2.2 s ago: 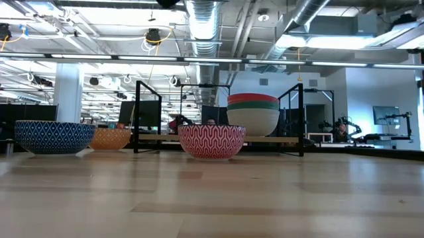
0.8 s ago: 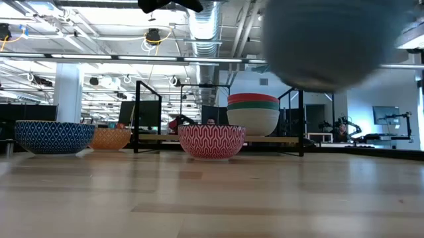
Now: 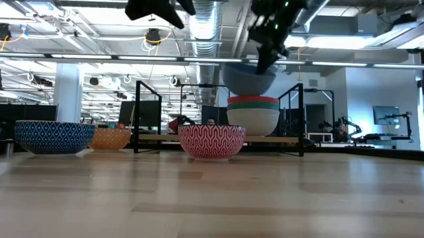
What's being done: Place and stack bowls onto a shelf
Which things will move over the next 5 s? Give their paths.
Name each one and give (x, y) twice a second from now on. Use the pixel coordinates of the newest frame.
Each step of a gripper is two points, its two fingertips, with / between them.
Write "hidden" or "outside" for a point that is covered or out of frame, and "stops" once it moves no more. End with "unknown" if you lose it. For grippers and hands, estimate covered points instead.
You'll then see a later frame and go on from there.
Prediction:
plain gray-blue bowl: (248, 79) (256, 94) (255, 95) (254, 97) (254, 98) (255, 99) stops
red patterned bowl: (212, 142) (212, 142) (212, 142) (212, 142) (212, 142) (212, 142) (212, 142) (212, 142) (212, 142) (214, 140) (216, 129)
left gripper: (182, 28)/(193, 15) (175, 27)/(187, 17) (175, 31)/(188, 21) (176, 35)/(188, 25) (175, 37)/(188, 27) (170, 35)/(182, 24) (164, 32)/(177, 21) (158, 28)/(171, 17) (151, 22)/(163, 10) (150, 20)/(162, 8) (149, 18)/(161, 5)
right gripper: (258, 75)/(261, 71) (265, 87)/(268, 87) (256, 84)/(261, 85) (247, 82)/(255, 82) (239, 78)/(248, 79) (233, 71)/(241, 73) (227, 64)/(235, 68) (225, 71)/(234, 76) (239, 125)/(252, 128) (239, 133)/(245, 132) (234, 122)/(239, 121)

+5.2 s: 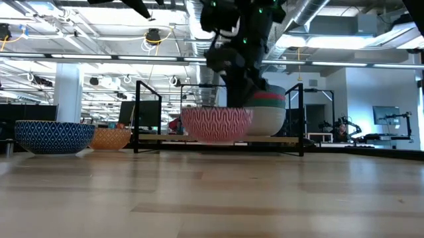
red patterned bowl: (217, 125) (196, 83) (186, 79) (187, 108) (188, 122) stops
left gripper: (149, 18)/(161, 5) (150, 11)/(161, 1) (151, 15)/(163, 6) (153, 26)/(165, 17) (152, 34)/(165, 25) (149, 37)/(162, 30) (120, 31)/(132, 24) (94, 24)/(106, 17) outside outside outside
right gripper: (232, 118)/(237, 117) (206, 79)/(210, 80) (193, 76)/(197, 77) (193, 102)/(196, 104) (193, 116)/(197, 117) (194, 118)/(200, 119) (188, 82)/(194, 86) (177, 41)/(184, 44) (156, 22)/(162, 20) outside outside

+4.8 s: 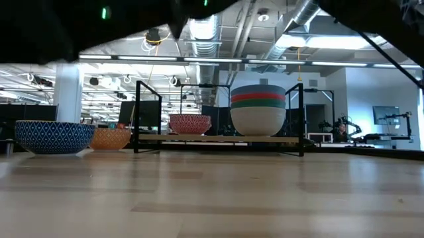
black-and-white floral bowl: hidden hidden hidden (2, 134) (41, 127) (112, 54) (145, 46) (160, 53) (167, 50) (172, 44) (177, 38)
left gripper: outside outside outside outside outside (93, 13)/(106, 5) (119, 30)/(129, 22) (133, 42)/(140, 36) (140, 39)/(145, 34) (145, 33)/(151, 28) (151, 28)/(156, 22)
right gripper: outside outside (0, 149)/(0, 119) (0, 144)/(0, 131) (64, 142)/(66, 133) (134, 60)/(132, 52) (167, 48)/(165, 41) (181, 50)/(179, 43) (188, 42)/(185, 35) (194, 31)/(191, 26) (200, 21)/(197, 16)

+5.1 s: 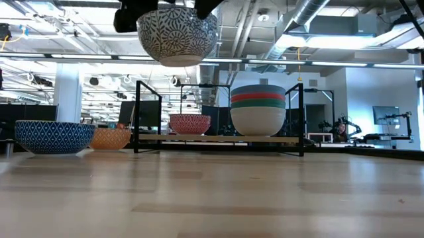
black-and-white floral bowl: (178, 37) (179, 38) (174, 47) (168, 104) (167, 138) (164, 140) (162, 140) (162, 141) (159, 141) (158, 141) (169, 141)
left gripper: (152, 26)/(157, 21) (153, 28)/(159, 22) (154, 32)/(159, 30) (137, 34)/(142, 33) (117, 32)/(123, 29) (126, 61)/(132, 57) (136, 100)/(145, 101) (135, 126)/(148, 132) (132, 128)/(145, 131) (125, 134)/(140, 134) (141, 136)/(149, 135)
right gripper: (201, 19)/(198, 15) (200, 17)/(196, 13) (192, 27)/(187, 23) (187, 42)/(182, 38) (197, 73)/(194, 69) (229, 95)/(226, 91) (243, 91)/(239, 86) (244, 83)/(238, 76) (256, 88)/(250, 78) (256, 89)/(251, 79) (248, 83)/(242, 71)

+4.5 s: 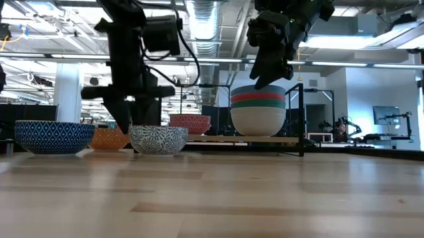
black-and-white floral bowl: (158, 141) (169, 141) (198, 93) (210, 72) (210, 62) (200, 65) (190, 90) (195, 106) (194, 112) stops
left gripper: (125, 134)/(140, 134) (141, 136)/(149, 135) (172, 87)/(179, 86) (182, 67)/(187, 64) (190, 33)/(198, 27) (184, 12)/(193, 6) (165, 17)/(175, 15) (165, 30)/(175, 28) stops
right gripper: (256, 89)/(251, 79) (248, 83)/(242, 71) (231, 87)/(223, 75) (237, 81)/(228, 68) (229, 64)/(225, 54) (211, 63)/(211, 59) (195, 88)/(199, 90) (200, 104)/(204, 106) (195, 107)/(201, 108) (189, 97)/(195, 101) (189, 89)/(193, 93)

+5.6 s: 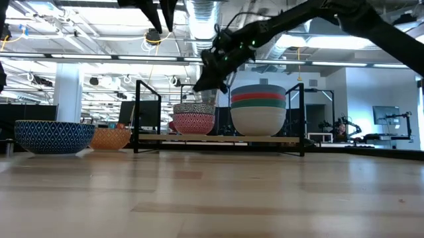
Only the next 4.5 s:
navy patterned bowl: (55, 138) (55, 138) (55, 138) (55, 138) (64, 131) (100, 110) (150, 95) (185, 88) (194, 91) (193, 93)
left gripper: (161, 34)/(170, 32) (106, 45)/(116, 43) (86, 83)/(90, 81) (74, 127)/(72, 124) (78, 133)/(75, 128) (103, 114)/(101, 107) (147, 100)/(147, 94) (178, 94)/(179, 88) (184, 97)/(186, 90) (183, 97)/(186, 90)
right gripper: (193, 89)/(197, 91) (213, 65)/(215, 60) (239, 54)/(238, 45) (266, 47)/(263, 33) (277, 35)/(273, 21) (286, 23)/(281, 10) (296, 21)/(293, 8) (306, 23)/(303, 12) (311, 29)/(308, 19) (311, 29)/(308, 19)

